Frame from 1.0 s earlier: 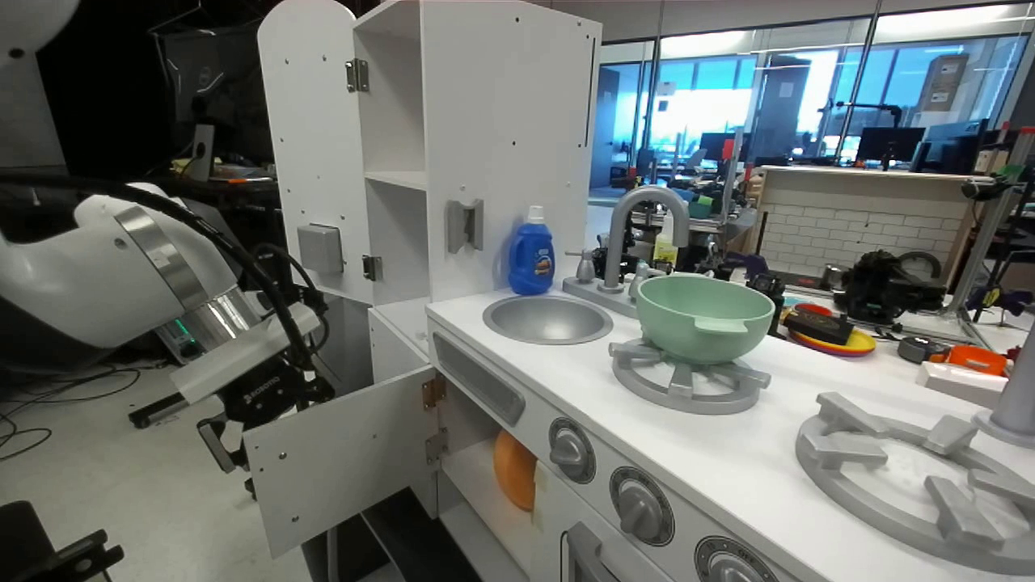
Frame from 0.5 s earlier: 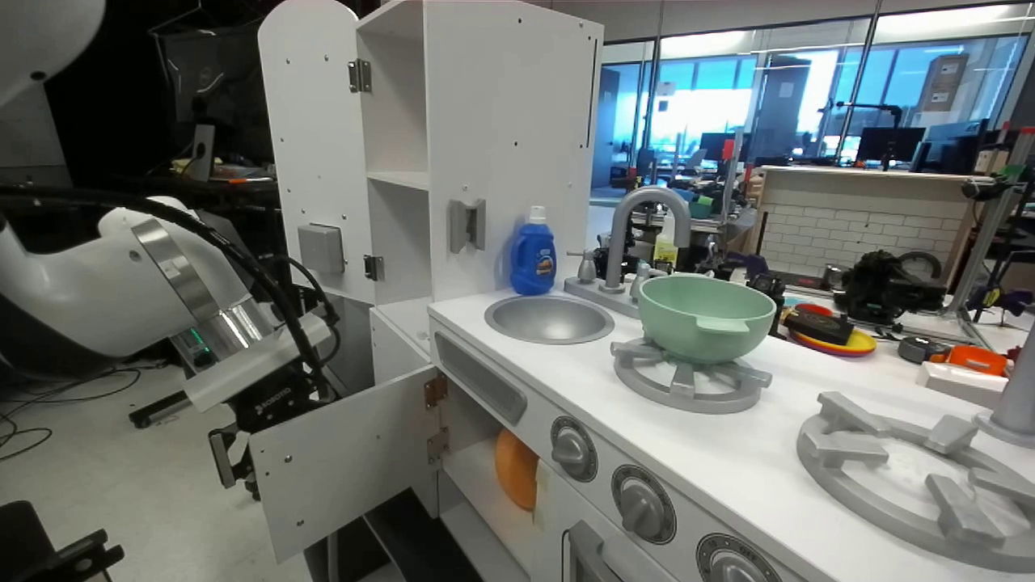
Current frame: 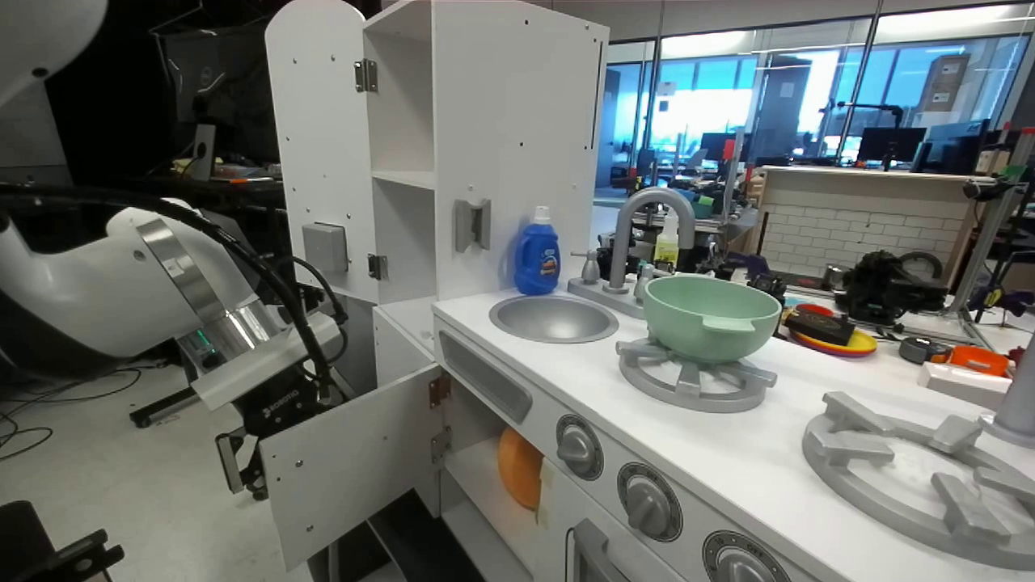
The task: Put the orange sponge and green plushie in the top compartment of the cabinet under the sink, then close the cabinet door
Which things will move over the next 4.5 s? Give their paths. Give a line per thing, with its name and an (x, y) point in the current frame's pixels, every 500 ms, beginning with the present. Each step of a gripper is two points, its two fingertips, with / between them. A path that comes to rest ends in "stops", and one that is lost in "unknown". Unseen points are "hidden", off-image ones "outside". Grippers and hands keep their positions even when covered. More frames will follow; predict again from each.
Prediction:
white cabinet door with gray handle: (354, 462) (393, 470) (427, 474) (455, 469) (483, 465) stops
gripper: (356, 441)/(294, 491) (374, 442)/(317, 494) (476, 430)/(425, 488) (511, 442)/(459, 508) (501, 408)/(446, 473) (418, 369)/(332, 429) (297, 403)/(171, 433) (118, 301)/outside outside unknown

